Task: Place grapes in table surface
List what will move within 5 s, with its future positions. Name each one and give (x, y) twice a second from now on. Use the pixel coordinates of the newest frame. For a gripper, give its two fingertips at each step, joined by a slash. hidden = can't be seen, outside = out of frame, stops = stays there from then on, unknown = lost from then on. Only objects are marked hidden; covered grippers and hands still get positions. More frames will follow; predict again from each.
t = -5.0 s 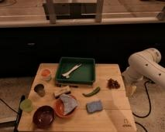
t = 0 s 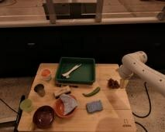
robot's right gripper: (122, 88)/(116, 73) (121, 88)/(116, 73) (121, 89)/(116, 74) (120, 90)/(115, 75) (121, 91)/(116, 76) (122, 91)/(116, 77) (122, 92)/(117, 78) (122, 92)/(117, 79) (122, 93)/(117, 79) stops

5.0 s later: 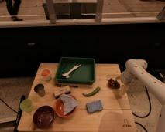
robot's right gripper: (122, 94)/(117, 80) (123, 95)/(117, 81) (123, 95)/(117, 81) (123, 96)/(117, 82) (123, 96)/(117, 82) (123, 97)/(117, 83) (123, 97)/(118, 83) stops

